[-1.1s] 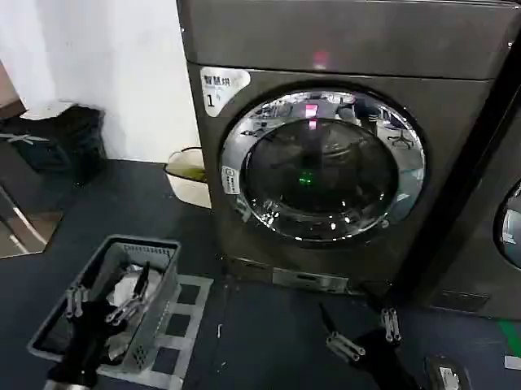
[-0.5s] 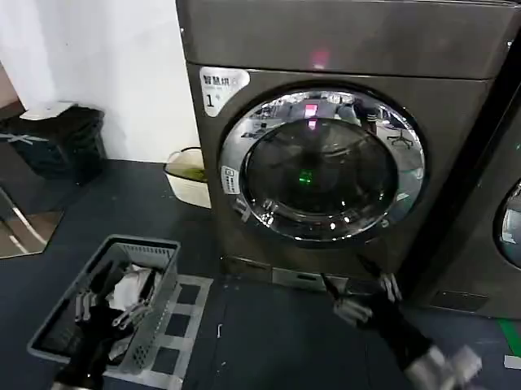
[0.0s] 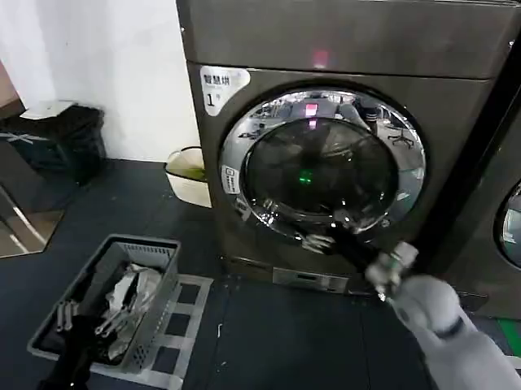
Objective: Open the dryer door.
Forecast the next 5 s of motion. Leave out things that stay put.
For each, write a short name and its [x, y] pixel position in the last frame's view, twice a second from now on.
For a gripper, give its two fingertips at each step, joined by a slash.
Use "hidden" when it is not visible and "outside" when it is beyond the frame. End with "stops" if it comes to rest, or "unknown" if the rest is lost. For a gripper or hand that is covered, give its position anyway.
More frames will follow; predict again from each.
round glass dryer door: [322, 167] [322, 167] [322, 167] [320, 167] [317, 175] [319, 191] [326, 208] [334, 220] [347, 234] [387, 255] [450, 267]
left gripper: [94, 270]/[137, 274] [88, 274]/[133, 277] [86, 275]/[131, 277] [81, 271]/[125, 272] [92, 262]/[130, 267] [115, 240]/[146, 250] [153, 217]/[177, 232] [218, 210]/[233, 232] [284, 231]/[296, 260] [339, 257]/[352, 289] [398, 265]/[416, 305]
right gripper: [287, 223]/[319, 206] [247, 208]/[270, 188] [227, 199]/[247, 180] [210, 201]/[232, 180] [209, 224]/[231, 196] [225, 269]/[237, 230] [260, 309]/[261, 261] [333, 314]/[334, 266] [393, 299]/[402, 253] outside outside

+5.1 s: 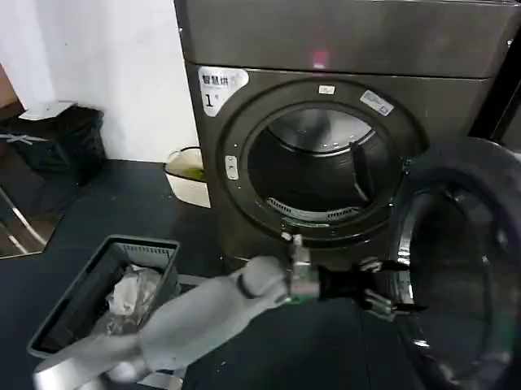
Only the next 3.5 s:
round glass dryer door: [462, 270] [495, 266] [509, 254] [511, 250] stops
left gripper: [409, 266]/[428, 308] [452, 252]/[475, 293] [458, 234]/[483, 273] [400, 208]/[424, 238] [301, 224]/[321, 253] [194, 252]/[211, 281] [141, 271]/[153, 300] [125, 283]/[131, 313]

